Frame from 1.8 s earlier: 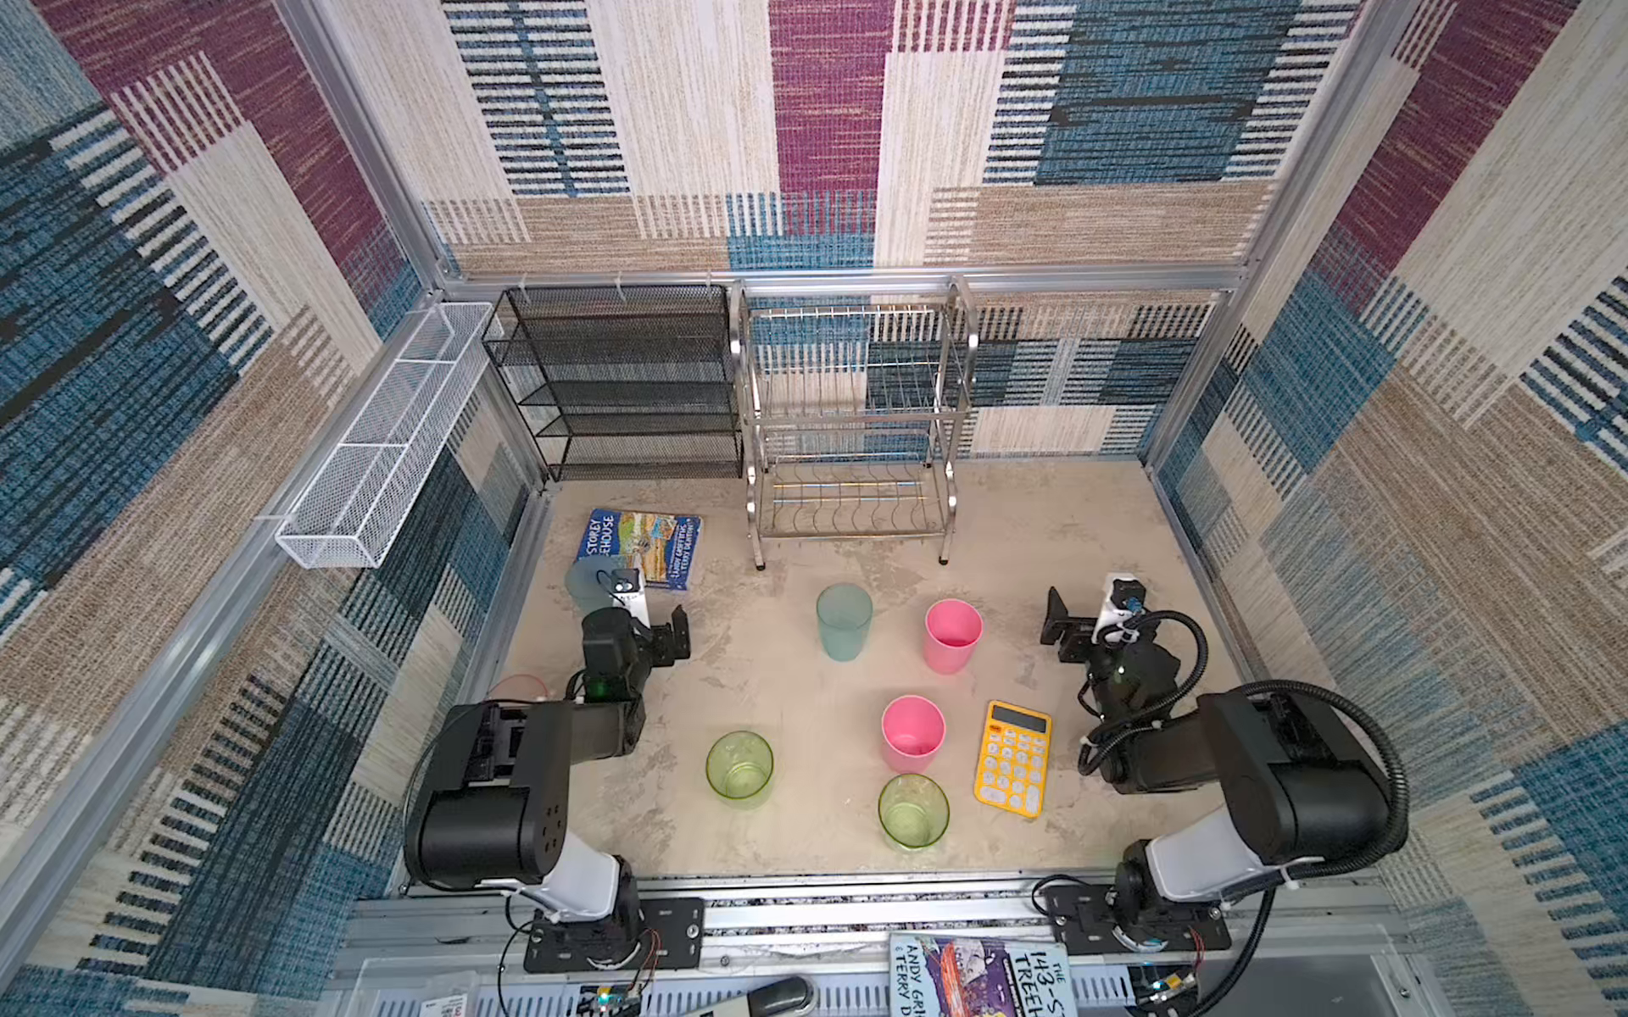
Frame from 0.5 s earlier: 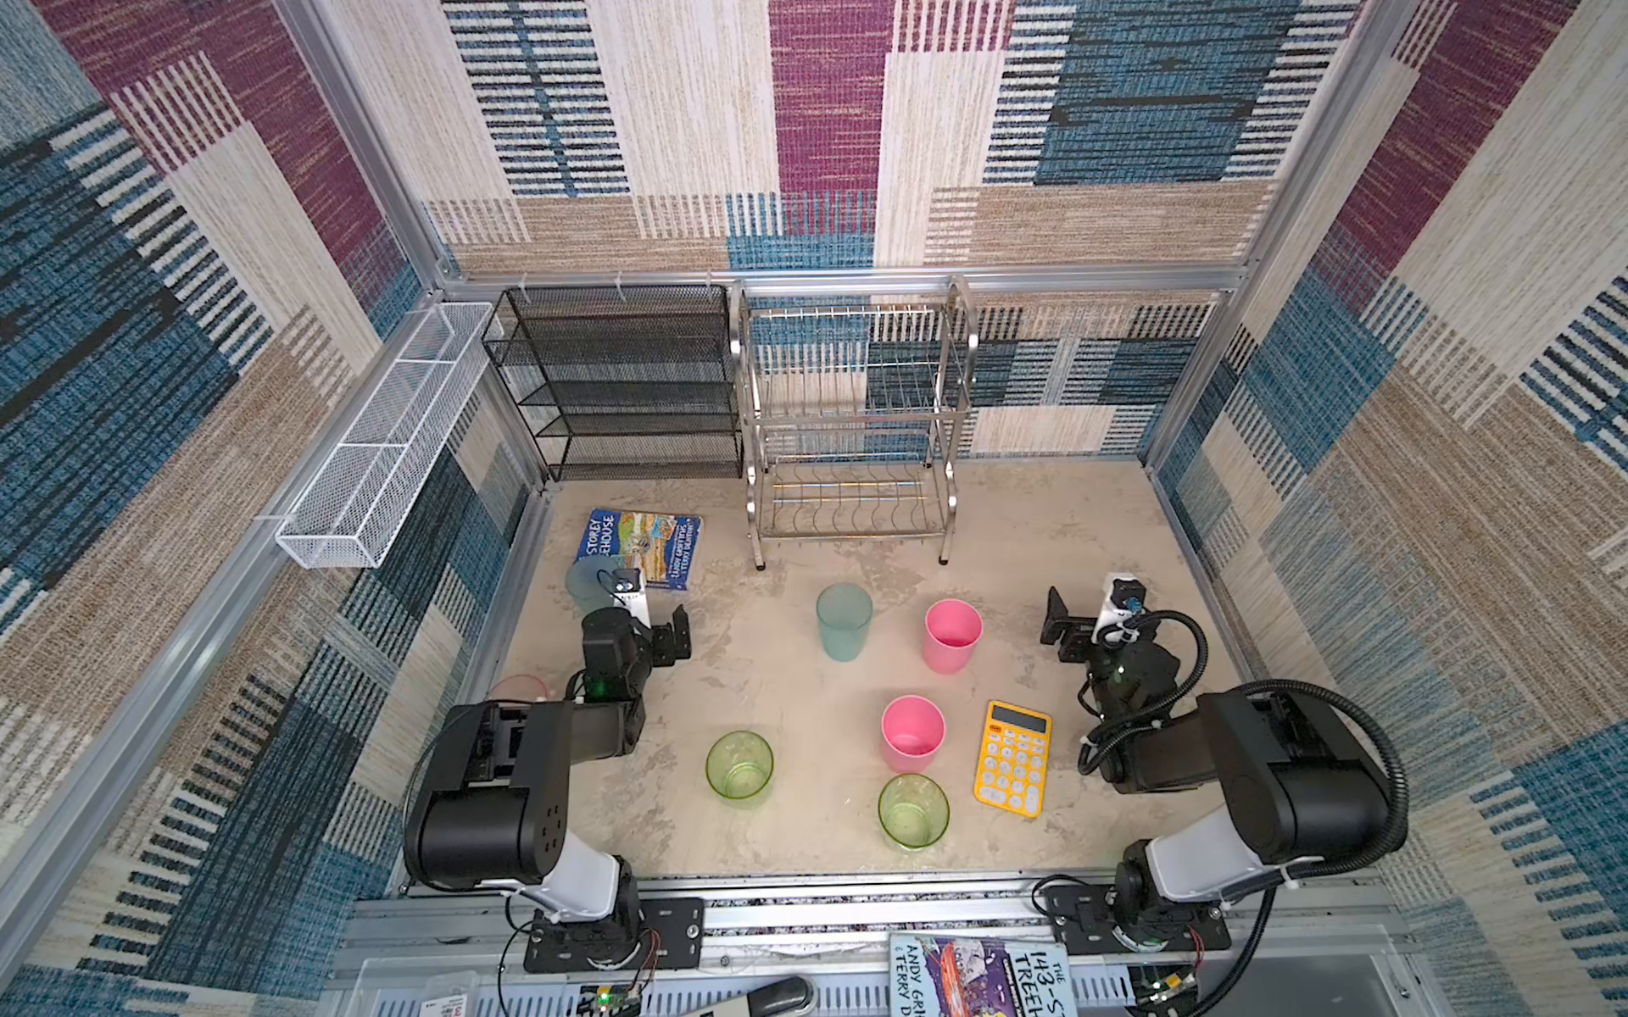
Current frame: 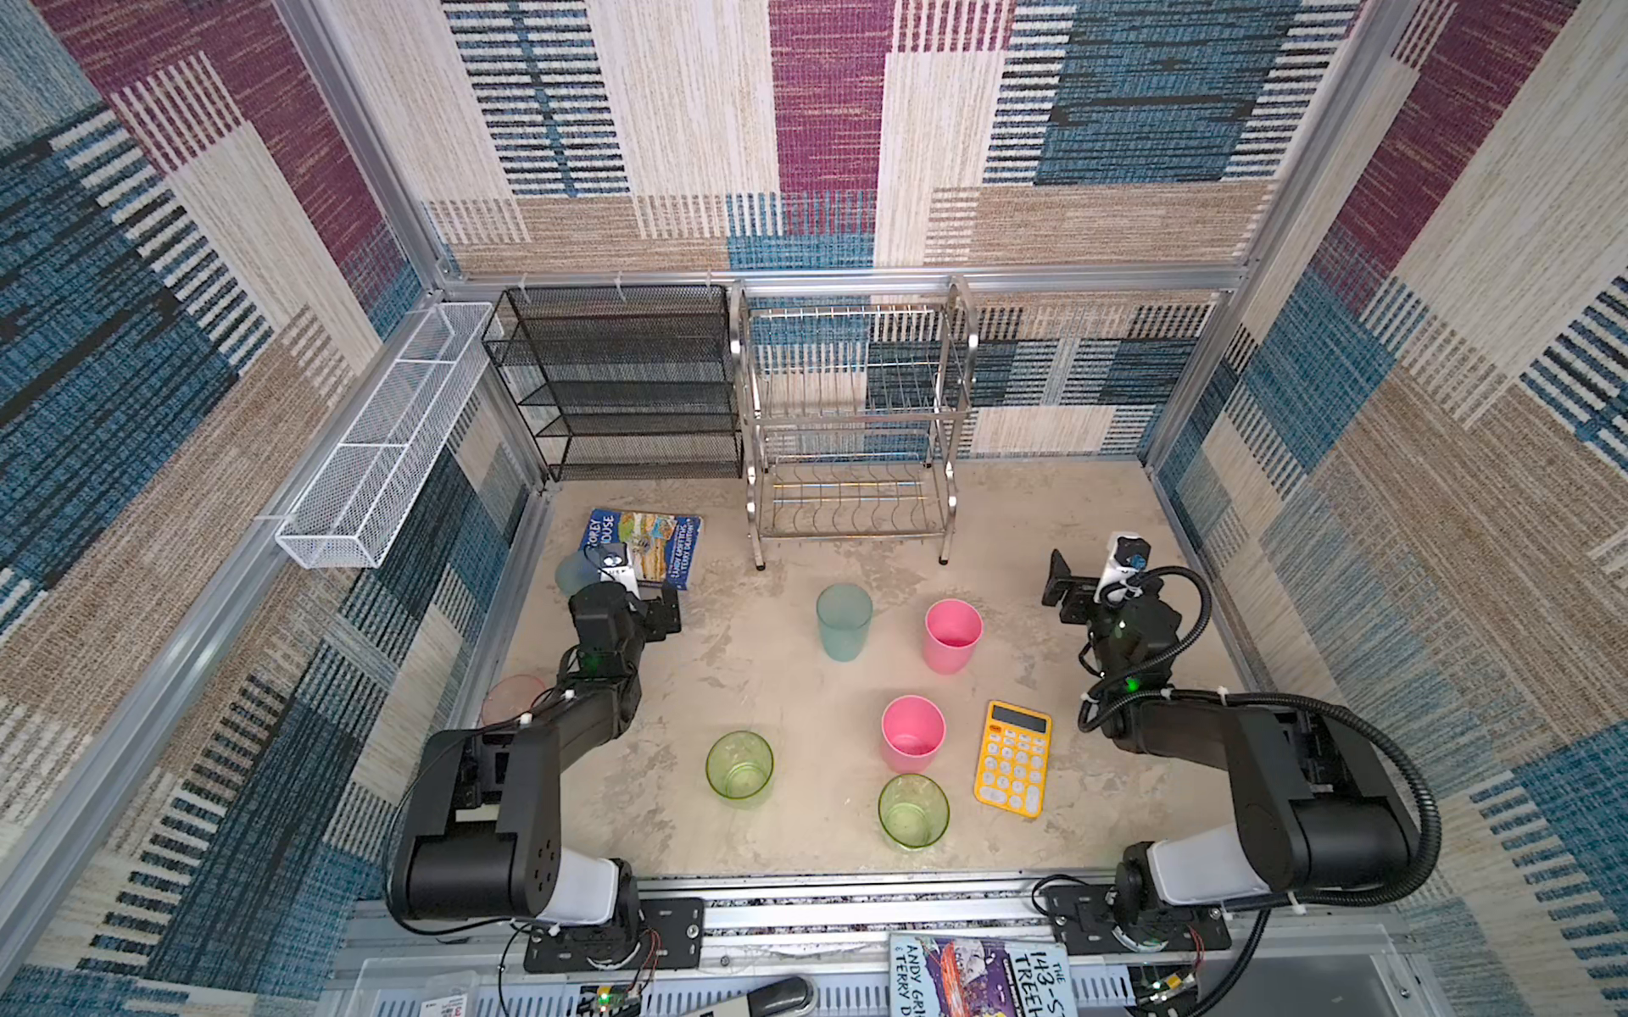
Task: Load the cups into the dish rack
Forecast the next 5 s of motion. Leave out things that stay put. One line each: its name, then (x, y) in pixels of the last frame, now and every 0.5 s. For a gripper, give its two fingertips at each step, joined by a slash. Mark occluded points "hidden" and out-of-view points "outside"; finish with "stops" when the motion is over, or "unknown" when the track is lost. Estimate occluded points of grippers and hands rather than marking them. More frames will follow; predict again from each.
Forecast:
chrome wire dish rack: (852, 420) (852, 420) (852, 420) (852, 420) (853, 420) (855, 420) (859, 421) (864, 423) (878, 431) (894, 442) (904, 447)
robot's left gripper: (602, 589)/(666, 584) (598, 553)/(652, 537) (674, 533)/(704, 512) (720, 522)/(735, 502) (748, 512)/(765, 496) (753, 512)/(771, 503) (756, 510)/(764, 508) (760, 511)/(768, 510) (772, 518)/(779, 517) (786, 537)/(794, 536) (781, 547)/(813, 543)
robot's right gripper: (1055, 554)/(1122, 559) (1042, 520)/(1101, 531) (995, 489)/(1032, 510) (965, 488)/(988, 506) (932, 491)/(958, 498) (929, 498)/(952, 502) (936, 494)/(951, 496) (949, 499)/(958, 500) (961, 507)/(971, 508) (980, 532)/(990, 533) (971, 534)/(1005, 538)

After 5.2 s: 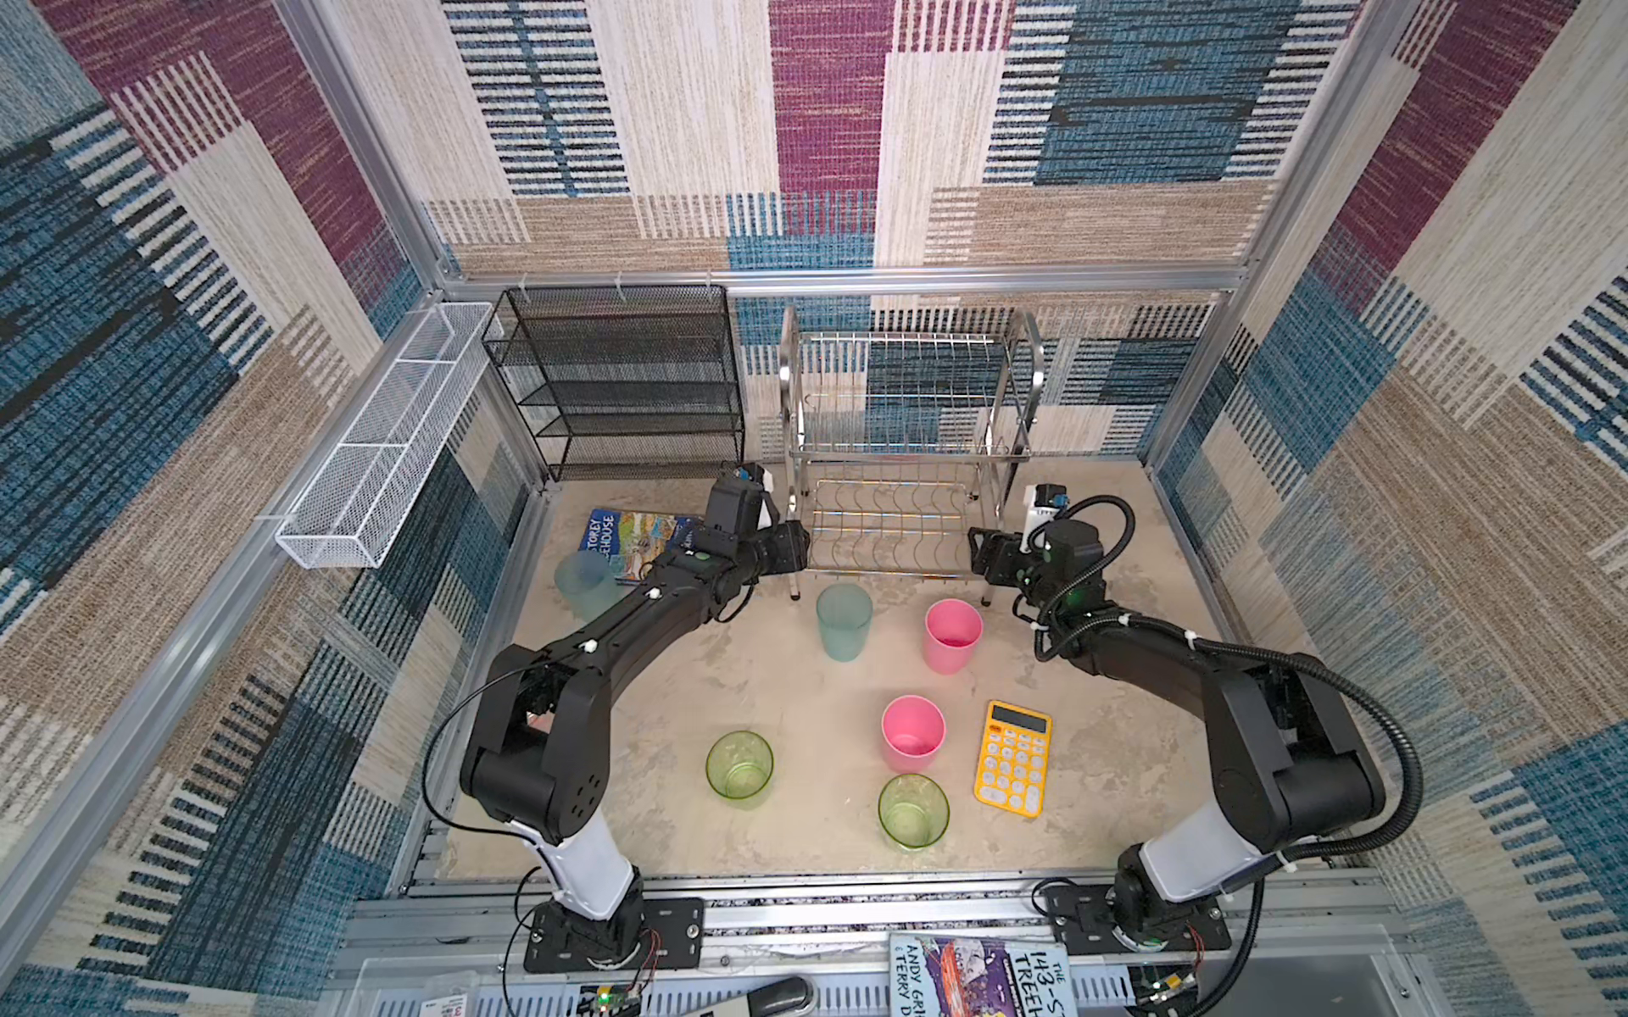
translucent green cup: (740, 768) (740, 768) (740, 768) (740, 768) (740, 768) (740, 768) (742, 762) (755, 732) (791, 666) (843, 610) (866, 588)
robot's left gripper: (774, 543)/(810, 538) (742, 583)/(778, 577) (700, 661)/(740, 656) (675, 737)/(712, 731) (692, 765)/(724, 760) (703, 773)/(725, 768) (711, 767)/(719, 765) (722, 743)/(727, 743) (752, 672)/(756, 671) (815, 612)/(819, 611) (840, 588)/(843, 587)
robot's right gripper: (970, 531)/(1012, 537) (991, 550)/(1037, 558) (1000, 590)/(1044, 601) (990, 588)/(1033, 595) (988, 584)/(1031, 590) (985, 583)/(1026, 588) (984, 581)/(1024, 586) (985, 575)/(1026, 580) (986, 569)/(1027, 575) (987, 564)/(1028, 572) (957, 555)/(987, 571)

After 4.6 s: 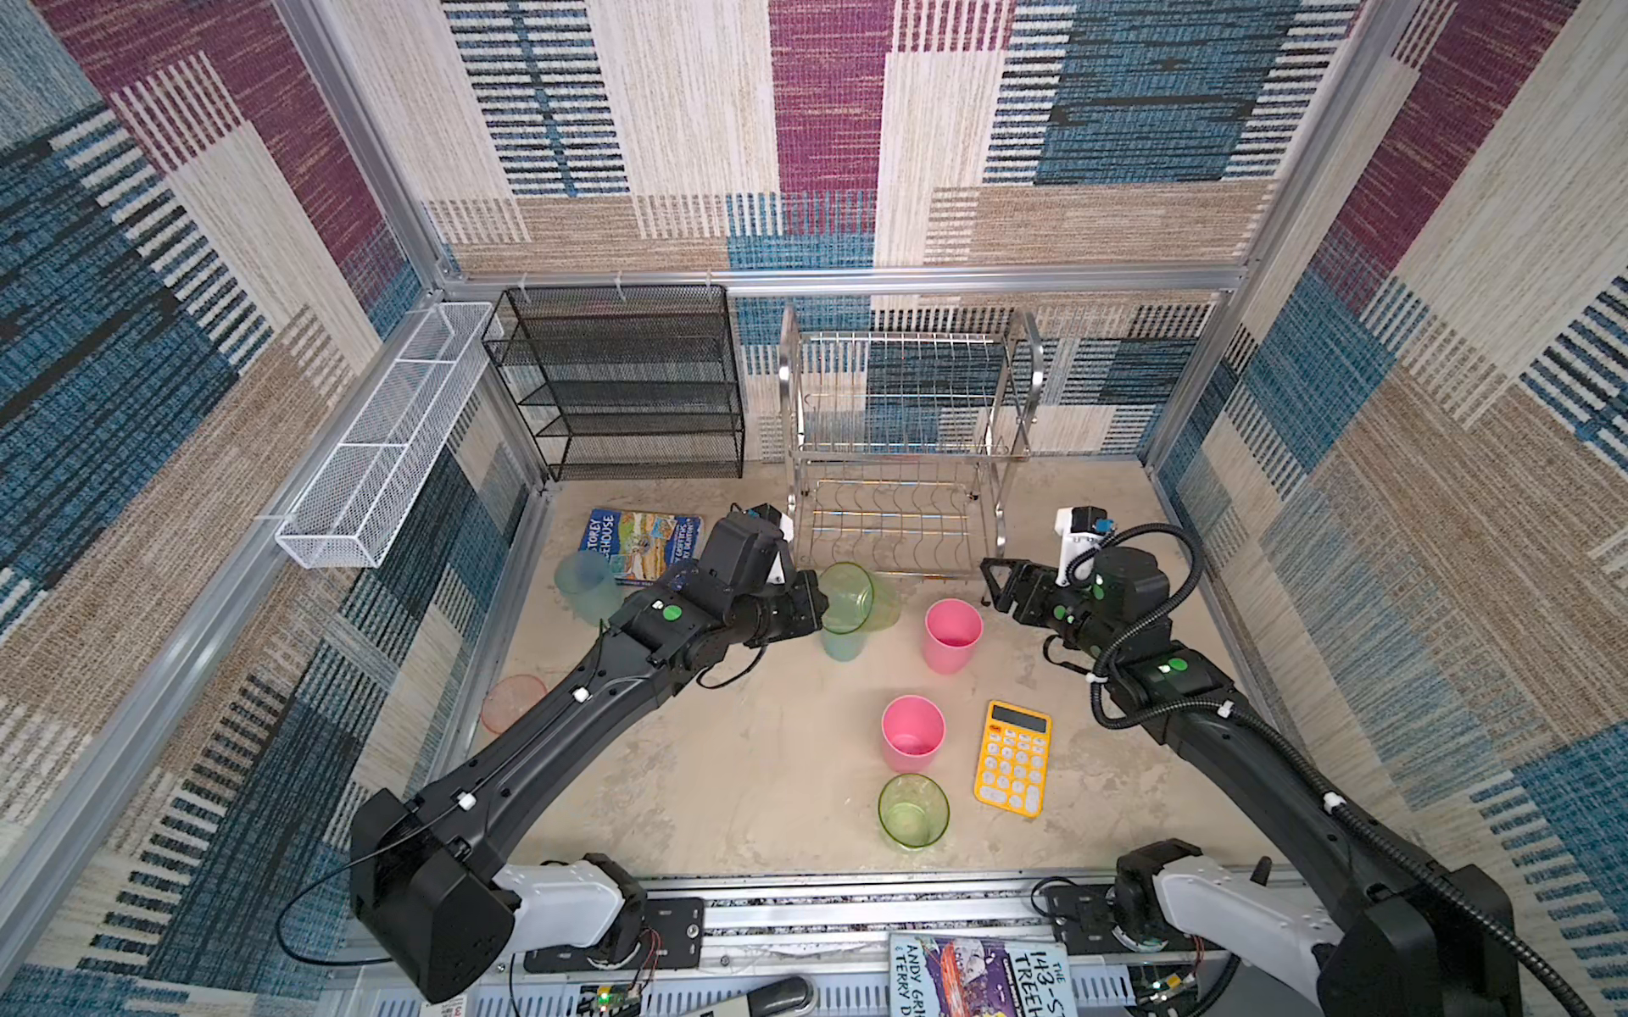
translucent green cup: (855, 600) (869, 585) (883, 570) (906, 562) (923, 564) (935, 564) (939, 563) (945, 558) (947, 555) (936, 557) (922, 541)
robot's left gripper: (824, 604)/(828, 603) (842, 586)/(845, 585) (853, 576)/(855, 575) (873, 569)/(876, 568) (895, 571)/(897, 571) (906, 571)/(908, 570) (900, 571)/(913, 567) (880, 585)/(899, 579) (849, 599)/(872, 593) (814, 598)/(841, 595) (775, 585)/(803, 586)
robot's right gripper: (982, 564)/(1022, 572) (953, 552)/(979, 571) (956, 540)/(962, 575) (948, 529)/(944, 571) (941, 524)/(936, 568) (943, 526)/(938, 568) (951, 523)/(947, 561) (960, 520)/(965, 555) (956, 519)/(976, 545) (930, 524)/(964, 540) (911, 513)/(950, 520)

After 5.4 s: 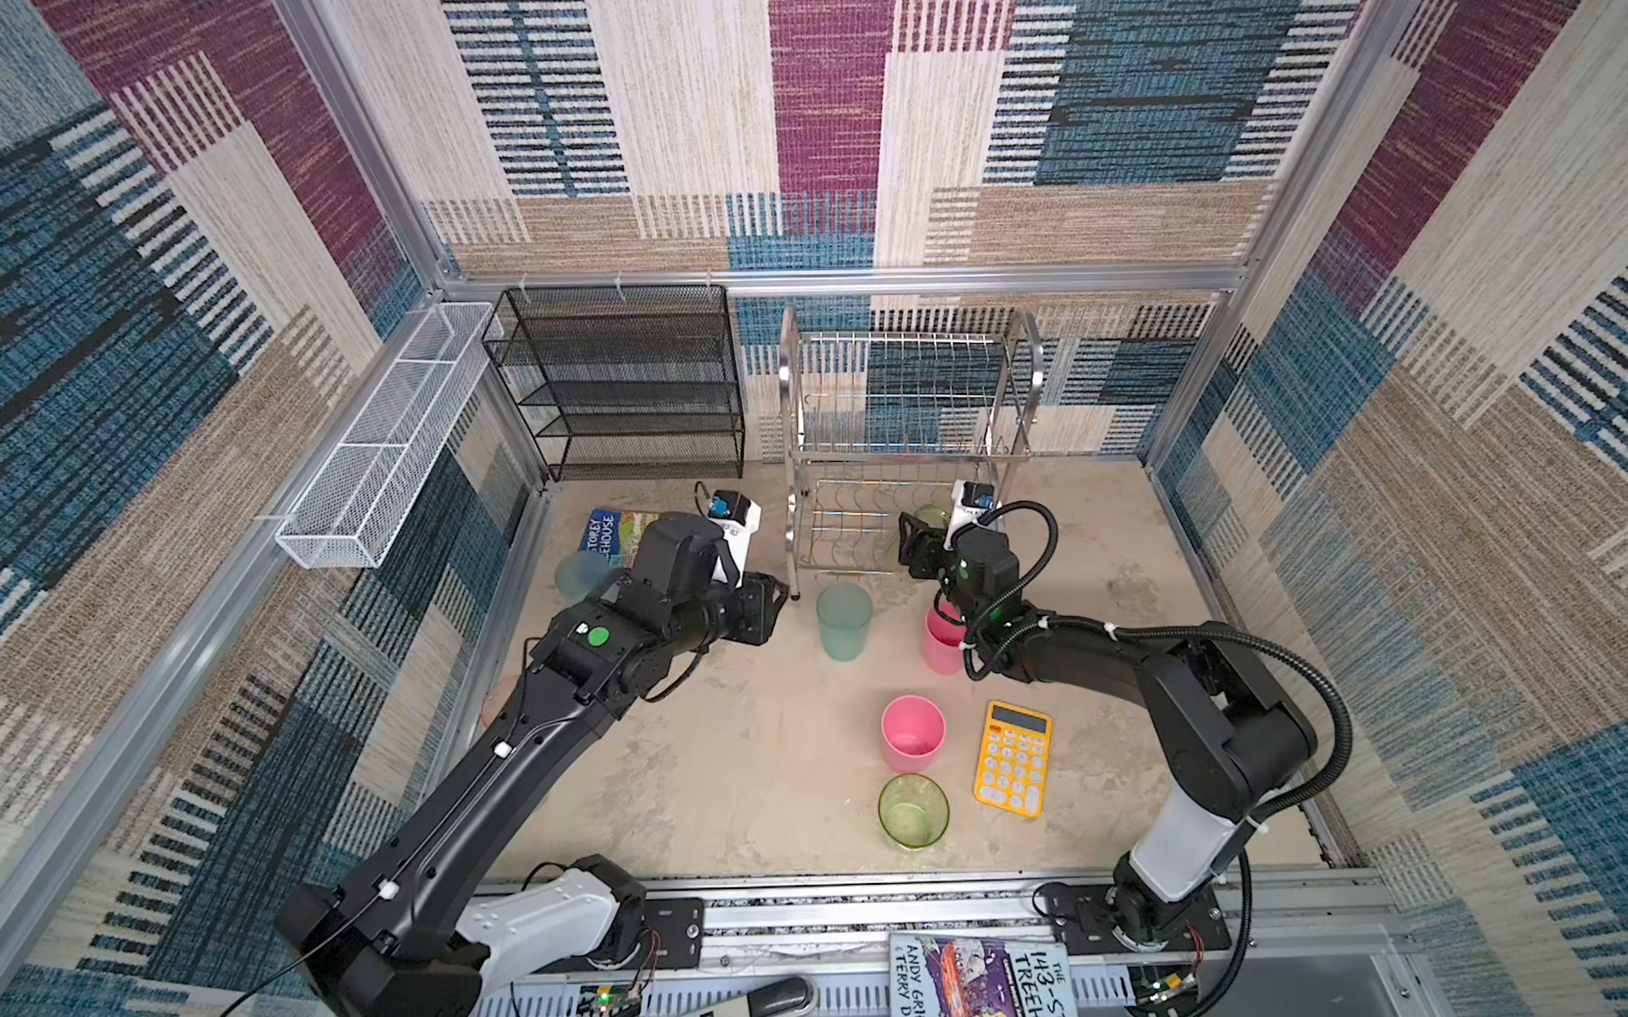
translucent green cup: (918, 531) (911, 516) (908, 506) (906, 496) (925, 486) (939, 478) stops
robot's left gripper: (759, 587)/(788, 592) (730, 592)/(758, 596) (722, 596)/(750, 601) (720, 596)/(748, 600) (719, 596)/(747, 601) (722, 598)/(750, 603) (722, 598)/(750, 603) (722, 597)/(752, 602) (720, 598)/(754, 603) (710, 597)/(757, 605) (707, 595)/(757, 604)
robot's right gripper: (903, 516)/(943, 520) (889, 500)/(930, 502) (888, 495)/(931, 494) (888, 479)/(931, 479) (907, 466)/(949, 468) (924, 458)/(965, 462) (935, 446)/(976, 453) (930, 451)/(979, 458) (925, 467)/(981, 472) (927, 477)/(984, 481) (926, 488)/(984, 490)

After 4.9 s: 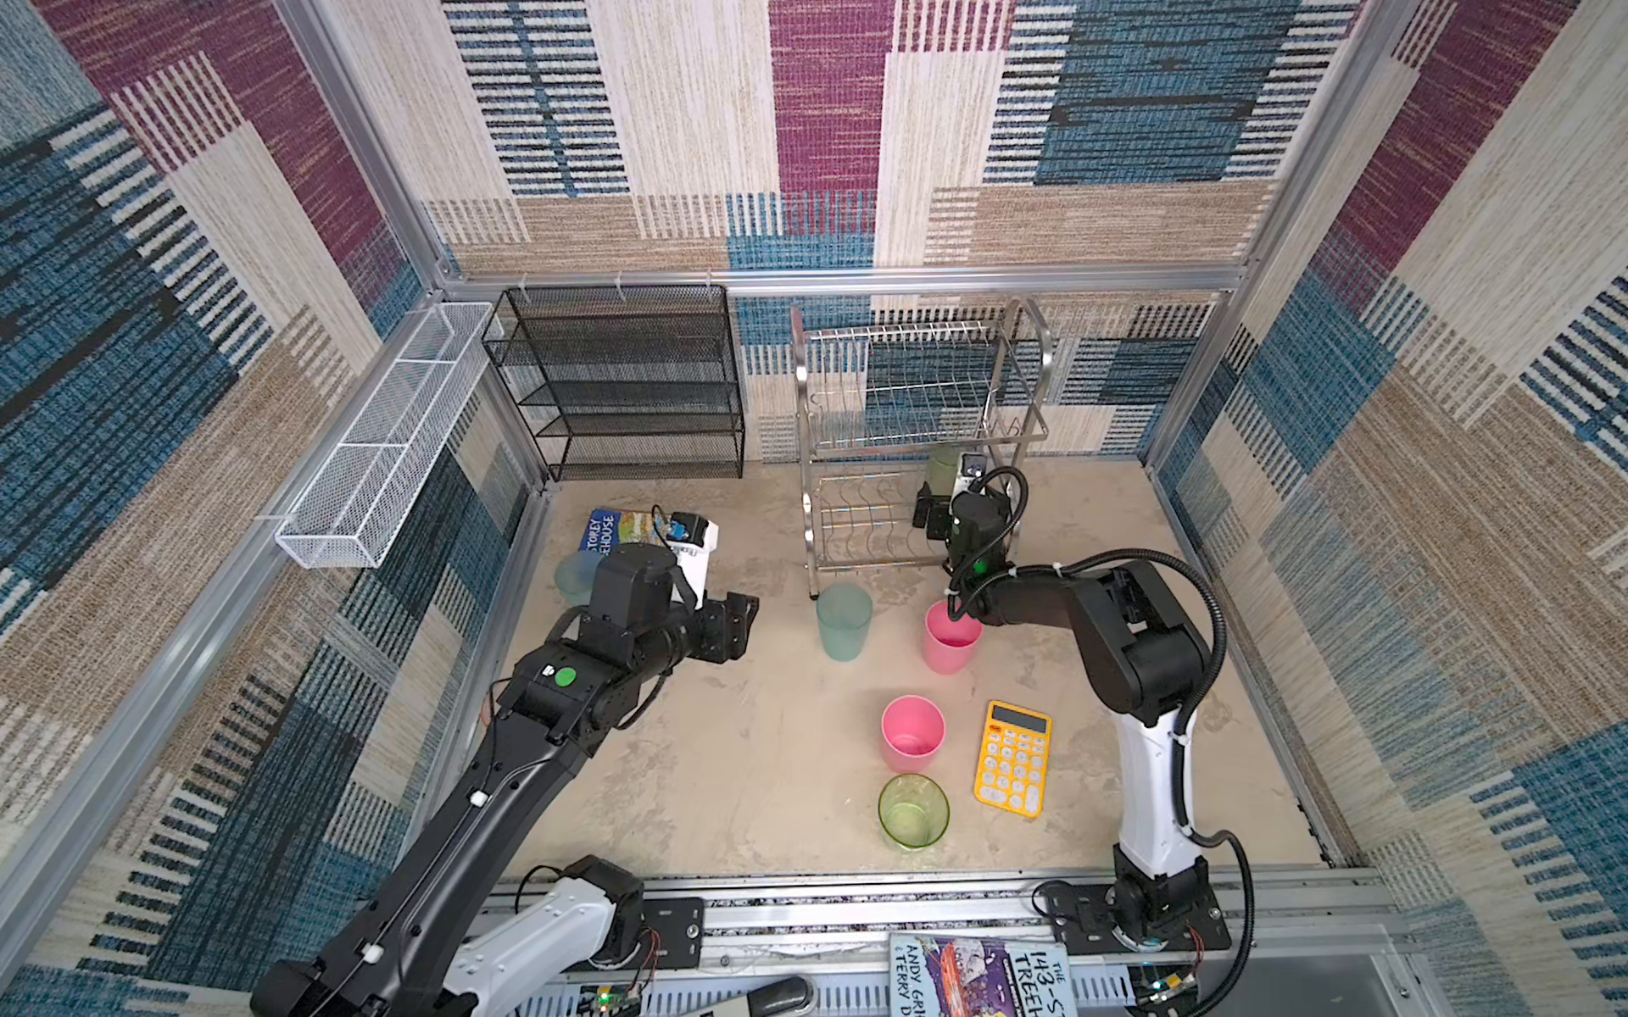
robot's left gripper: (707, 595)/(757, 604) (707, 595)/(755, 604) (710, 598)/(757, 606) (750, 614)/(792, 623) (774, 615)/(812, 609) (791, 606)/(825, 598) (800, 614)/(826, 608) (815, 617)/(823, 615) (820, 619)/(824, 618) (819, 608)/(823, 607) (817, 599)/(821, 598)
robot's right gripper: (927, 484)/(985, 487) (916, 506)/(976, 505) (946, 535)/(1005, 539) (980, 580)/(1032, 594) (1022, 565)/(1065, 593) (1024, 545)/(1062, 570) (1020, 559)/(1057, 581) (1017, 558)/(1053, 580) (1017, 556)/(1052, 578) (1012, 556)/(1047, 578) (998, 563)/(1035, 585)

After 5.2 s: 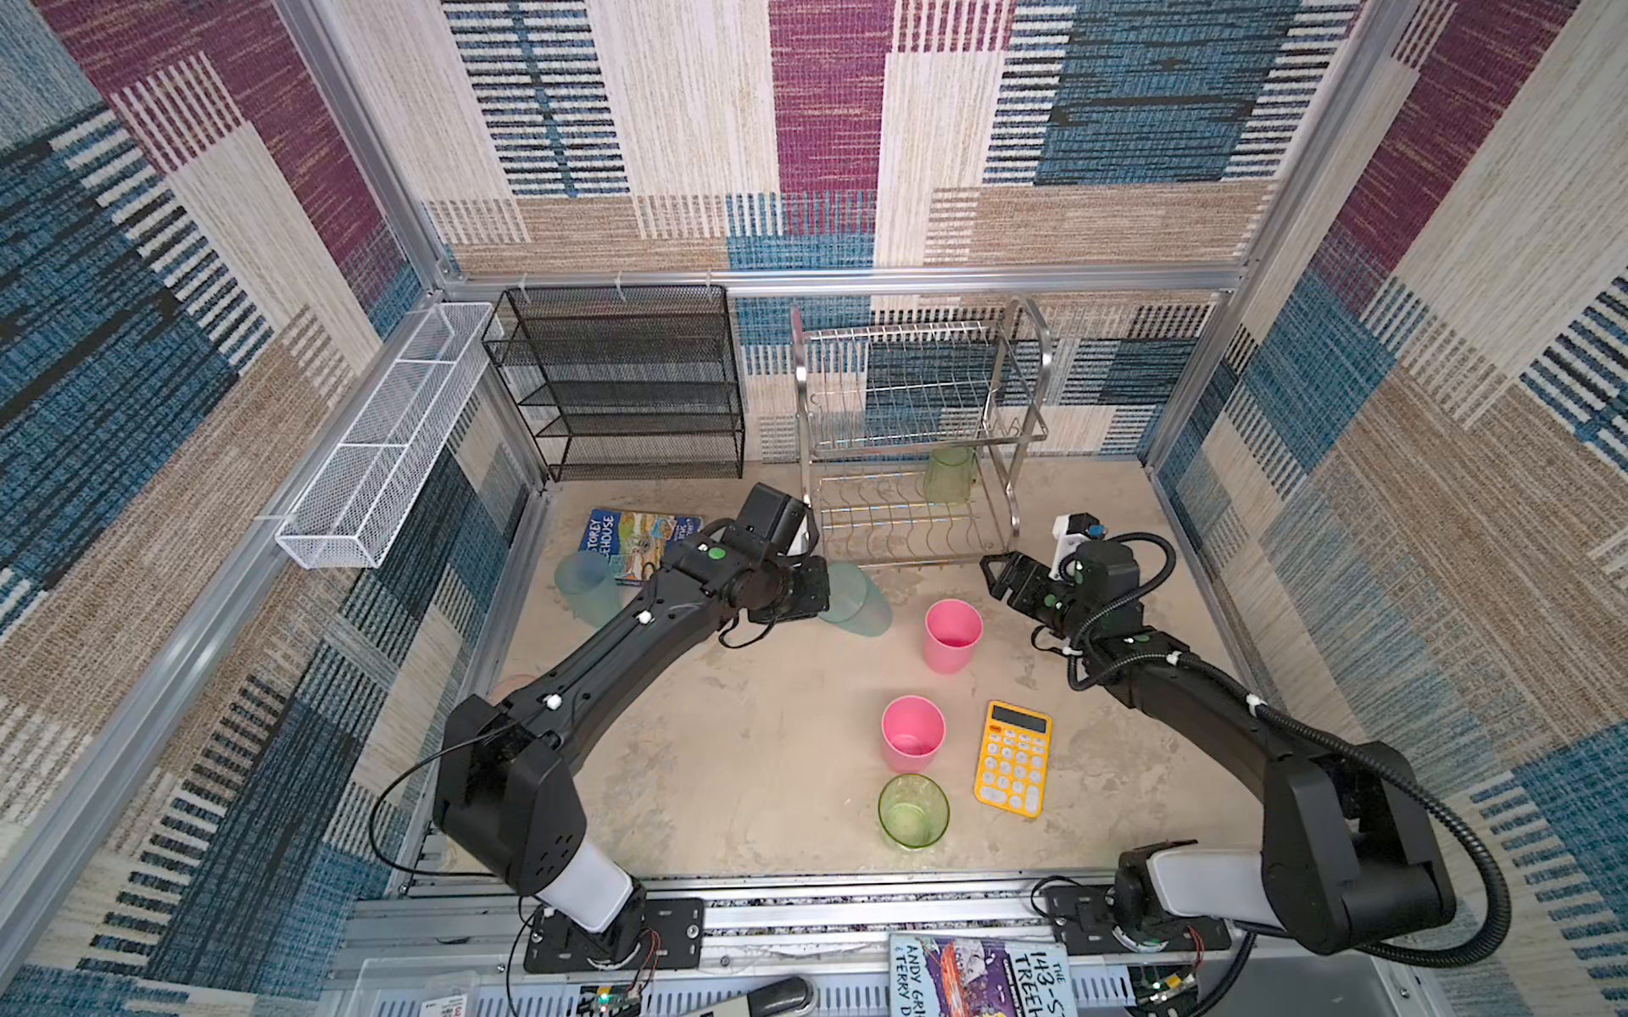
translucent teal cup: (850, 597) (842, 562) (847, 549) (860, 536) (872, 529) (899, 534) (913, 536) (919, 536) (923, 536) (947, 537) (961, 539)
robot's left gripper: (820, 599)/(823, 599) (807, 572)/(810, 570) (813, 564)/(816, 562) (829, 552)/(831, 550) (842, 543)/(843, 541) (868, 550)/(870, 548) (883, 550)/(884, 548) (883, 552)/(887, 548) (867, 566)/(884, 552) (827, 580)/(863, 566) (760, 563)/(823, 563)
robot's right gripper: (984, 560)/(1022, 580) (953, 532)/(991, 548) (916, 523)/(936, 552) (922, 511)/(923, 553) (921, 498)/(918, 547) (921, 489)/(917, 540) (919, 497)/(917, 543) (921, 505)/(919, 545) (936, 502)/(938, 540) (955, 503)/(969, 536) (963, 503)/(995, 524)

